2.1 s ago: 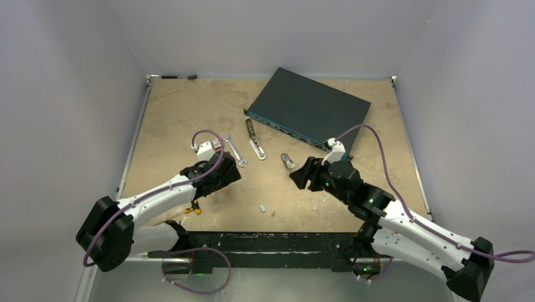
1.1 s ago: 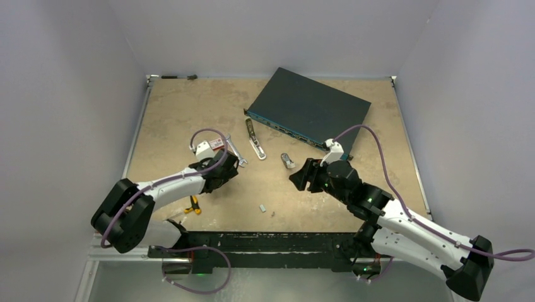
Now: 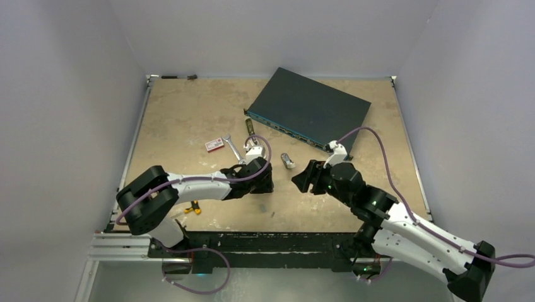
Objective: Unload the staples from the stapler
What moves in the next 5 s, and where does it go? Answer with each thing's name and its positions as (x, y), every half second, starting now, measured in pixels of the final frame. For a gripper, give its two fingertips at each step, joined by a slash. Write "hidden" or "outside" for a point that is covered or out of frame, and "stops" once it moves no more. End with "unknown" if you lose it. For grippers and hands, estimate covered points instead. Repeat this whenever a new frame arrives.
robot's left gripper: (259, 185)/(272, 185) (254, 187)/(272, 187) (231, 178)/(245, 173) (236, 175)/(248, 173) (241, 181)/(248, 180) (245, 181)/(250, 180) (246, 181)/(252, 180) (249, 182)/(253, 181) (252, 184)/(256, 181) (256, 189)/(258, 186) (257, 189)/(259, 187)
robot's right gripper: (293, 178)/(306, 177) (293, 182)/(306, 180) (276, 192)/(286, 183) (266, 189)/(272, 172) (270, 194)/(270, 179) (271, 197)/(271, 182) (271, 192)/(271, 177) (270, 190)/(270, 181) stops

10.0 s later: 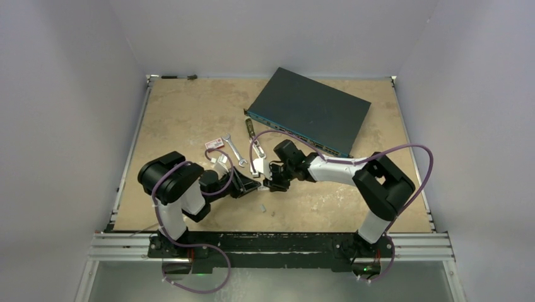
robot's right gripper: (270, 190)/(270, 183) (271, 189)/(271, 183) (273, 189)/(273, 183) (272, 189)/(272, 183) (272, 189)/(272, 183) (271, 190)/(271, 183) (266, 196)/(265, 184) (273, 191)/(272, 178) (278, 194)/(277, 180) stops

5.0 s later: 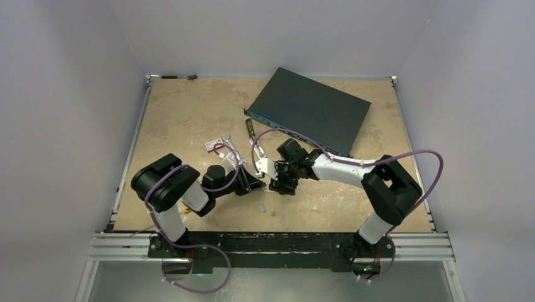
white staple box sleeve: (271, 188) (271, 188) (271, 188) (272, 188) (271, 188) (269, 188) (265, 187) (260, 186) (254, 185) stops
robot's left gripper: (263, 184)/(265, 183) (263, 185)/(266, 184) (266, 186)/(268, 185) (268, 185)/(269, 185) (267, 186)/(268, 185) (263, 185)/(264, 185) (261, 184)/(261, 184) (255, 183)/(256, 183) (248, 182)/(249, 181) (243, 186)/(246, 185) (234, 186)/(242, 183)
robot's right gripper: (280, 193)/(280, 180) (281, 194)/(281, 182) (281, 194)/(281, 183) (281, 193)/(281, 183) (281, 192)/(281, 185) (280, 191)/(280, 185) (280, 191)/(280, 185) (280, 191)/(280, 185) (280, 191)/(280, 185) (282, 193)/(282, 180) (272, 173)/(279, 163)

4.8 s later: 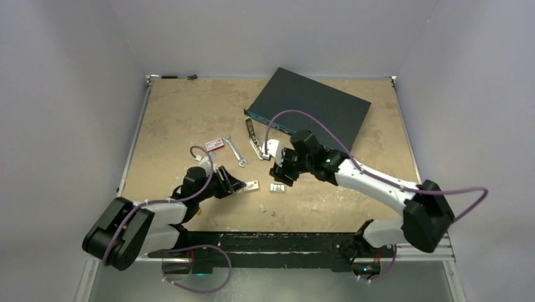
robot's left gripper: (239, 186)/(245, 184) (230, 189)/(239, 186) (225, 187)/(236, 183) (213, 166)/(227, 162) stops
robot's right gripper: (275, 179)/(278, 165) (266, 195)/(276, 186) (254, 209)/(264, 202) (257, 209)/(267, 205) (260, 211)/(266, 208) (259, 210)/(266, 207) (257, 209)/(263, 206) (260, 207)/(261, 206) (269, 180)/(270, 179) (276, 184)/(277, 184) (277, 185)/(278, 185)

